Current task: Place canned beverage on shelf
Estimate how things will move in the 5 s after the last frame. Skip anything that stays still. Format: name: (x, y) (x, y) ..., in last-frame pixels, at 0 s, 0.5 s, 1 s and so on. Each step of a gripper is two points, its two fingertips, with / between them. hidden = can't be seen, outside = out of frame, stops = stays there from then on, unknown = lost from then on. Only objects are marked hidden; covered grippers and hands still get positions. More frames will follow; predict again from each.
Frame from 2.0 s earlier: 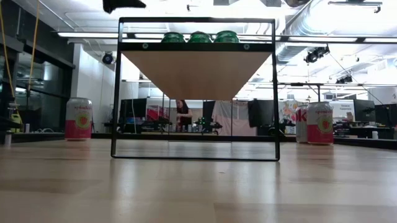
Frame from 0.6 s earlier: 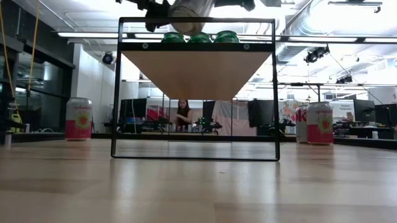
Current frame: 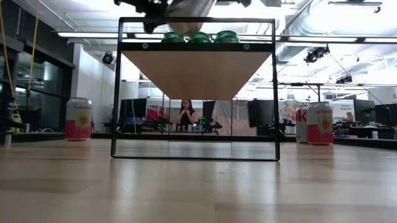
silver Diet Coke can: (191, 7) hidden hidden hidden hidden hidden (263, 6) (218, 17) (198, 30) (198, 35) (198, 35)
robot's left gripper: (193, 18)/(196, 5) outside outside outside outside outside outside outside outside stops
robot's right gripper: outside/(202, 1) outside outside outside outside outside outside/(243, 11) outside/(219, 19) (184, 22)/(200, 35) (182, 26)/(201, 41) (200, 6)/(215, 24)

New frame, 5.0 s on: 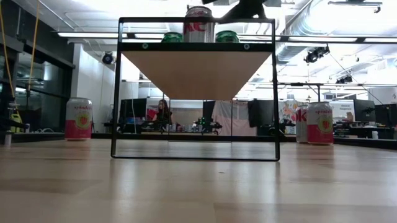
robot's left gripper: outside outside (153, 21)/(153, 20) (182, 35)/(182, 35) (183, 40)/(183, 40) (174, 41)/(174, 41) (171, 30)/(171, 30) (180, 39)/(180, 39) (182, 44)/(182, 44) stops
robot's right gripper: (200, 6)/(215, 24) (242, 19)/(246, 29) (221, 47)/(222, 47) (216, 44)/(216, 44) (215, 42)/(215, 42) (214, 38)/(214, 38) (215, 40)/(215, 40) stops

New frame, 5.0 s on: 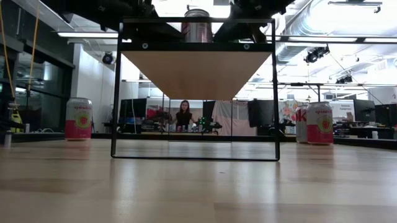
silver Diet Coke can: (197, 37) (199, 40) (199, 40) (198, 40) (189, 42) (187, 43) (183, 43) (178, 43) (178, 43) (174, 45) (174, 45)
robot's left gripper: (181, 43)/(181, 43) (180, 44)/(180, 44) outside outside outside outside outside outside outside outside (137, 12)/(137, 12)
robot's right gripper: (213, 41)/(213, 41) (218, 47)/(218, 47) (232, 40)/(232, 40) (216, 40)/(216, 40) (203, 49)/(203, 49) (205, 49)/(205, 49) (200, 39)/(200, 39) (196, 33)/(196, 33) (197, 38)/(197, 38) (194, 42)/(194, 42) (226, 18)/(226, 18)

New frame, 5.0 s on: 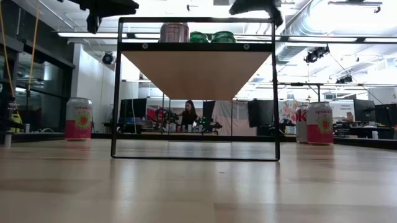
silver Diet Coke can: (306, 124) (306, 124) (306, 124) (306, 124) (306, 124) (306, 121) (302, 105) (294, 76) (273, 3) hidden hidden
robot's left gripper: (137, 12)/(137, 12) outside outside outside outside outside outside outside outside outside outside
robot's right gripper: (226, 18)/(226, 18) outside (250, 18)/(254, 24) (288, 76)/(309, 76) (295, 103)/(317, 99) (296, 117)/(318, 113) (295, 127)/(315, 124) (284, 85)/(300, 85) outside outside outside

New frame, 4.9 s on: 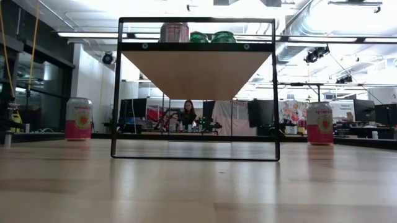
robot's right gripper: outside outside outside outside outside outside outside outside outside outside (209, 13)/(219, 25)

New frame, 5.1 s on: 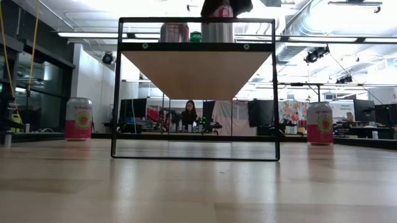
silver Diet Coke can: (218, 20) (215, 28) (214, 28) (214, 27) (213, 26) (214, 27) (219, 37) (215, 35) stops
robot's left gripper: outside outside outside (141, 3)/outside (146, 12)/outside (153, 27)/(159, 5) (163, 50)/(172, 33) outside outside outside outside
robot's right gripper: (204, 18)/(215, 29) (201, 20)/(214, 32) (200, 19)/(214, 31) (200, 19)/(214, 32) (199, 17)/(213, 30) (200, 19)/(215, 31) (205, 30)/(219, 40) (201, 26)/(215, 36) (199, 25)/(215, 37) (213, 0)/(220, 14) outside/(221, 15)

